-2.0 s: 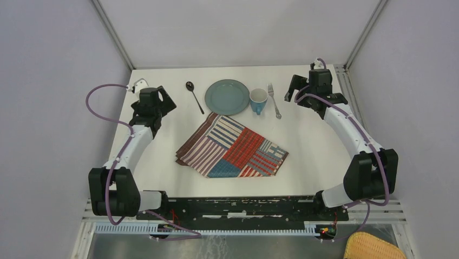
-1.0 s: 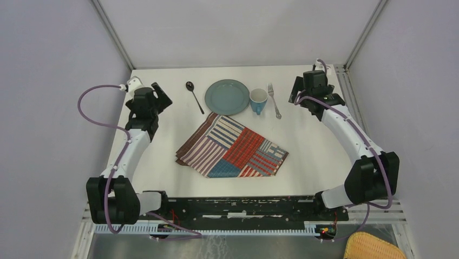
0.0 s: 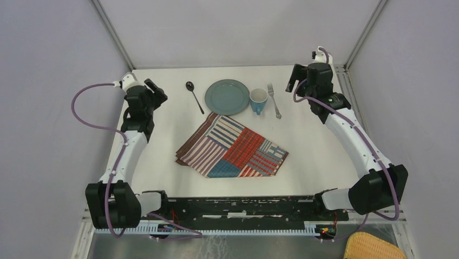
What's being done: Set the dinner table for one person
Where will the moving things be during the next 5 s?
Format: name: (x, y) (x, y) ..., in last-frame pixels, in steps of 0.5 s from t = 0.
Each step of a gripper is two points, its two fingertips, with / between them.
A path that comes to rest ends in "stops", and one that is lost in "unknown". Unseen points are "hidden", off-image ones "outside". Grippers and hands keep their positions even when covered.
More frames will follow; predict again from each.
blue mug: (258, 101) (258, 101) (258, 101) (258, 101) (258, 101) (258, 101) (258, 101) (257, 101) (257, 101) (259, 100) (272, 94)
robot's left gripper: (149, 99)/(161, 90) (151, 109)/(159, 103) (159, 117)/(166, 113) (160, 112)/(167, 108) stops
robot's right gripper: (290, 83)/(308, 86) (281, 105)/(288, 106) (268, 94)/(275, 94) (267, 93)/(275, 92) (269, 92)/(277, 92) (266, 94)/(273, 94) (263, 95)/(269, 95) (263, 96)/(267, 96) (264, 97)/(264, 97) (265, 96)/(265, 96) (277, 90)/(277, 90)

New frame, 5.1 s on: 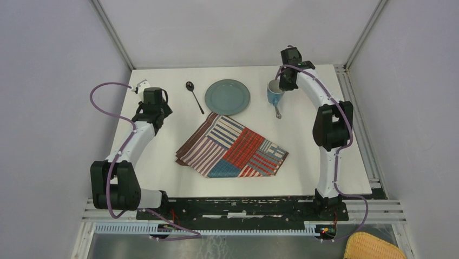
blue mug: (275, 92) (290, 87) (298, 85) (307, 84) stops
robot's left gripper: (158, 113)/(165, 108) (158, 114)/(166, 109) (158, 113)/(166, 109) (159, 112)/(167, 107) (159, 112)/(167, 107) (159, 112)/(167, 107) (159, 112)/(167, 107) (158, 112)/(167, 107) (163, 111)/(168, 108) (182, 114)/(182, 114) (188, 117)/(188, 117)
robot's right gripper: (285, 89)/(285, 89) (300, 80)/(300, 80) (308, 84)/(308, 84) (317, 83)/(317, 83) (315, 85)/(315, 85) (314, 83)/(317, 84) (313, 82)/(318, 84) (317, 73)/(324, 75) (306, 65)/(312, 68) (268, 107)/(274, 108) (275, 143)/(281, 144)

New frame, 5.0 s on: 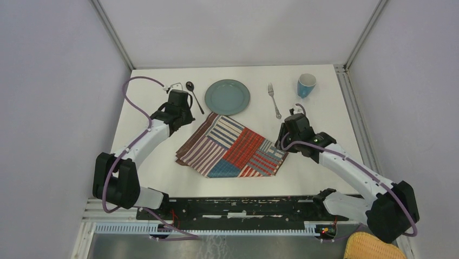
striped patchwork placemat: (229, 147) (229, 147) (229, 147) (229, 147) (229, 147) (226, 147) (221, 146) stops
robot's right gripper: (275, 145)/(282, 146) (279, 161)/(285, 163) (278, 162)/(284, 164) (280, 161)/(287, 163) (277, 159)/(286, 162) (272, 152)/(281, 156) (273, 149)/(273, 149) (273, 140)/(273, 140) (270, 133)/(270, 133) (268, 136)/(268, 136) (268, 137)/(268, 137)

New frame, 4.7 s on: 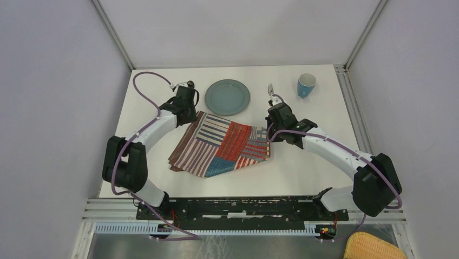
robot's left gripper: (188, 119)/(193, 118) (194, 117)/(200, 115) (196, 116)/(203, 114) (194, 114)/(202, 113) (193, 113)/(201, 112) (196, 108)/(204, 107) (200, 107)/(208, 106) (196, 111)/(204, 110) (196, 113)/(204, 112) (197, 112)/(206, 111) (199, 107)/(207, 105)

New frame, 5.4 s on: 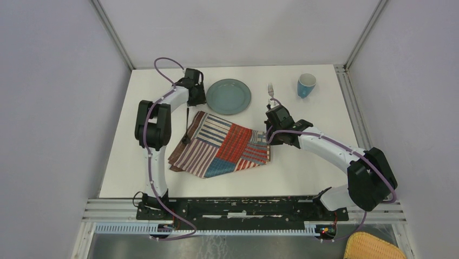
black spoon: (186, 128) (186, 128) (186, 128) (186, 128) (186, 128) (186, 128) (186, 128) (183, 129) (173, 132) (167, 134) (167, 134)
robot's left gripper: (196, 105)/(204, 103) (195, 109)/(198, 108) (198, 118)/(198, 118) (191, 125)/(191, 125) (188, 127)/(188, 127) (186, 127)/(186, 127) (190, 127)/(190, 127) (184, 131)/(184, 131) (171, 132)/(171, 132) (168, 132)/(168, 132) (185, 121)/(186, 120)

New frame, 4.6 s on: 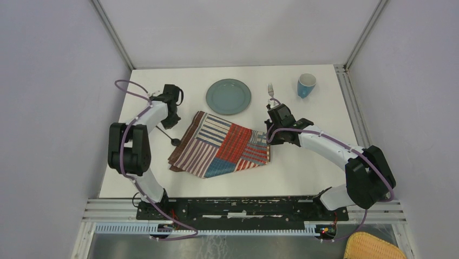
striped patchwork placemat: (219, 146) (219, 146) (219, 146) (219, 146) (219, 146) (218, 146) (218, 146) (217, 133) (223, 116) (222, 97) (224, 100)
robot's left gripper: (170, 127)/(170, 127) (187, 123)/(190, 121) (191, 113)/(196, 111) (194, 113)/(201, 112) (198, 112)/(204, 112) (202, 112)/(202, 112) (196, 110)/(196, 110) (190, 97)/(190, 97) (189, 82)/(189, 82) (188, 66)/(188, 66) (184, 69)/(184, 69)
robot's right gripper: (267, 142)/(267, 142) (267, 142)/(267, 142) (267, 142)/(267, 142) (268, 141)/(268, 141) (268, 141)/(268, 141) (268, 141)/(268, 141) (268, 141)/(268, 141) (266, 125)/(266, 125) (270, 103)/(270, 103) (268, 85)/(268, 85) (274, 86)/(274, 86)

